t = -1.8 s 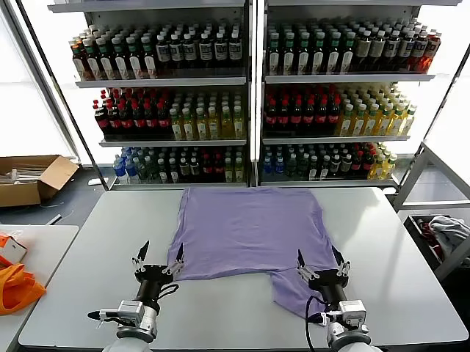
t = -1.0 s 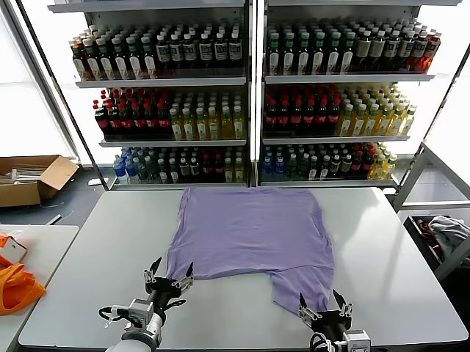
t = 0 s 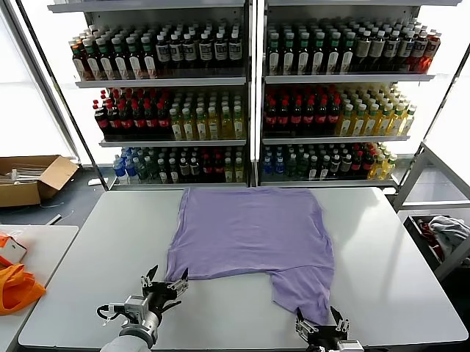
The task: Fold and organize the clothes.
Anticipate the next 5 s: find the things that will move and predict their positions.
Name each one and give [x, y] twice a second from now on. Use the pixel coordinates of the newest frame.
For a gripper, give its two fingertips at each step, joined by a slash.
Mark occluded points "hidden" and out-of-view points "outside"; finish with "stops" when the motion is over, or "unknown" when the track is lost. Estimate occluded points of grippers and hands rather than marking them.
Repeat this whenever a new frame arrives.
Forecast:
purple T-shirt: [253, 236] [253, 236] [253, 235] [253, 235] [251, 230] [250, 222] [249, 220] stops
robot's left gripper: [159, 266]/[188, 268] [164, 273]/[187, 274] [177, 276]/[184, 277] [182, 275]/[184, 275] [180, 255]/[181, 256] [179, 234]/[180, 234] [185, 223]/[186, 223] [188, 223]/[189, 223] [179, 223]/[189, 223] [168, 228]/[193, 228] [161, 230]/[188, 230]
robot's right gripper: [329, 311]/[297, 312] [328, 314]/[299, 315] [319, 311]/[309, 311] [316, 299]/[314, 299] [313, 274]/[311, 274] [315, 235]/[313, 235] [312, 210]/[310, 210] [304, 207]/[302, 207] [306, 207]/[293, 207] [329, 220]/[301, 219] [340, 237]/[312, 236]

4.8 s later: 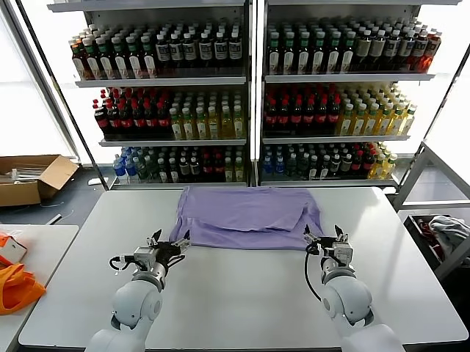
purple T-shirt: [248, 218] [248, 218] [249, 218] [249, 219] [250, 224] [249, 234] [249, 249] [248, 261] [248, 271] stops
robot's left gripper: [162, 229]/[189, 229] [162, 231]/[188, 231] [163, 234]/[189, 234] [170, 238]/[186, 238] [182, 247]/[184, 247] [176, 259]/[178, 259] [160, 278]/[162, 278] [159, 293]/[161, 293] [158, 288]/[173, 290] [156, 251]/[189, 254] [174, 226]/[201, 233]
robot's right gripper: [338, 232]/[310, 231] [338, 243]/[310, 241] [334, 246]/[308, 245] [325, 252]/[315, 252] [319, 255]/[317, 255] [321, 260]/[318, 261] [328, 288]/[325, 288] [327, 308]/[324, 308] [344, 303]/[319, 304] [359, 256]/[325, 255] [330, 207]/[302, 213]

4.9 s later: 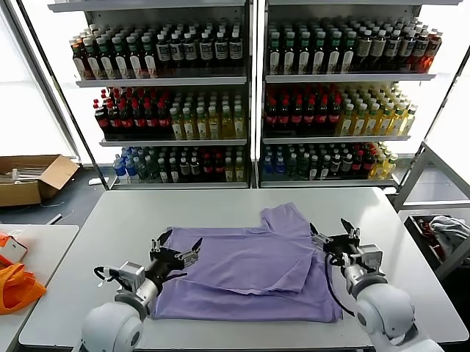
purple T-shirt: [248, 271] [248, 271] [248, 271] [248, 271] [248, 271] [248, 271] [247, 271] [246, 269] [245, 266] [243, 276] [244, 285]
robot's left gripper: [173, 230]/[202, 237] [166, 216]/[192, 221] [157, 217]/[182, 221] [162, 222]/[186, 225] [166, 227]/[189, 230] [172, 231]/[189, 233] [182, 233]/[185, 234] [183, 227]/[184, 227] [179, 221]/[180, 222] [178, 236]/[179, 237] [178, 258]/[179, 259]
robot's right gripper: [334, 213]/[305, 218] [320, 195]/[294, 199] [310, 196]/[286, 198] [303, 204]/[280, 205] [301, 209]/[278, 210] [297, 215]/[282, 215] [292, 218]/[289, 218] [292, 210]/[290, 210] [296, 203]/[294, 203] [302, 228]/[300, 228] [311, 256]/[309, 256]

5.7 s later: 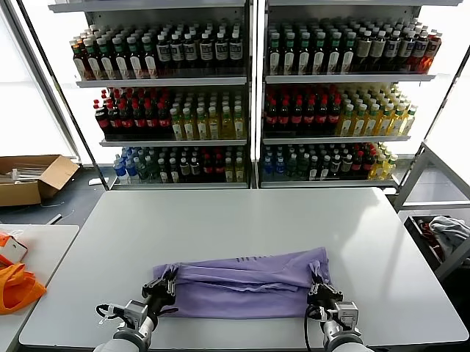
purple T-shirt: [245, 287] [245, 287] [245, 287] [245, 287] [245, 287] [238, 285] [158, 273] [160, 272] [162, 272] [167, 272] [169, 273]
robot's left gripper: [175, 267]/[178, 267] [162, 265]/[181, 270] [147, 267]/[177, 271] [148, 276]/[177, 276] [160, 279]/[175, 279] [161, 276]/[163, 276] [82, 247]/[85, 247] [78, 242]/[81, 242] [160, 249]/[163, 249] [186, 249]/[188, 250] [195, 251]/[205, 253]
robot's right gripper: [314, 275]/[312, 275] [324, 274]/[307, 274] [352, 251]/[320, 250] [352, 248]/[320, 247] [349, 245]/[317, 245] [350, 243]/[318, 242] [345, 238]/[314, 237] [345, 239]/[313, 238] [347, 246]/[315, 245] [345, 253]/[313, 251] [341, 255]/[309, 254]

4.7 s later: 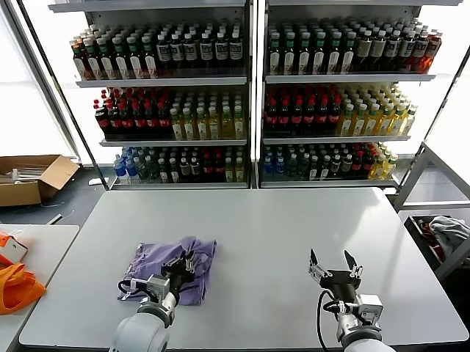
purple T-shirt: [169, 272] [170, 273] [170, 273] [170, 273] [170, 273] [170, 273] [170, 273] [168, 271] [149, 266] [127, 256] [142, 249]
robot's left gripper: [191, 247]/[194, 248] [201, 256]/[218, 260] [199, 243]/[226, 243] [133, 247]/[163, 245] [127, 256]/[156, 255] [124, 261]/[152, 258] [131, 267]/[156, 263] [142, 264]/[152, 262] [113, 248]/[115, 248] [58, 227]/[61, 227] [160, 236]/[162, 236]
robot's right gripper: [343, 254]/[311, 252] [340, 256]/[308, 254] [333, 253]/[302, 253] [326, 250]/[295, 250] [326, 251]/[295, 252] [325, 251]/[294, 252] [324, 252]/[293, 253] [324, 250]/[294, 251] [323, 248]/[292, 249] [320, 249]/[290, 250] [333, 256]/[301, 255]

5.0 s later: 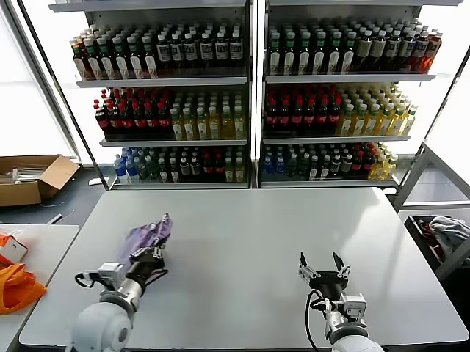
purple T-shirt: [142, 249] [183, 255] [208, 259] [208, 259] [208, 259] [210, 259] [243, 257] [267, 255] stops
robot's left gripper: [160, 236]/[162, 236] [227, 242]/[232, 243] [233, 233]/[254, 235] [171, 227]/[200, 228] [142, 230]/[172, 229] [135, 232]/[166, 231] [135, 231]/[166, 230] [144, 234]/[175, 233] [151, 238]/[181, 238] [138, 236]/[170, 234] [134, 238]/[166, 235]
robot's right gripper: [333, 256]/[301, 255] [334, 261]/[303, 260] [315, 261]/[285, 259] [277, 255]/[250, 252] [250, 261]/[229, 259] [239, 264]/[233, 263] [273, 257]/[271, 257] [314, 252]/[307, 252] [325, 236]/[301, 239] [292, 226]/[265, 234] [280, 225]/[254, 233]

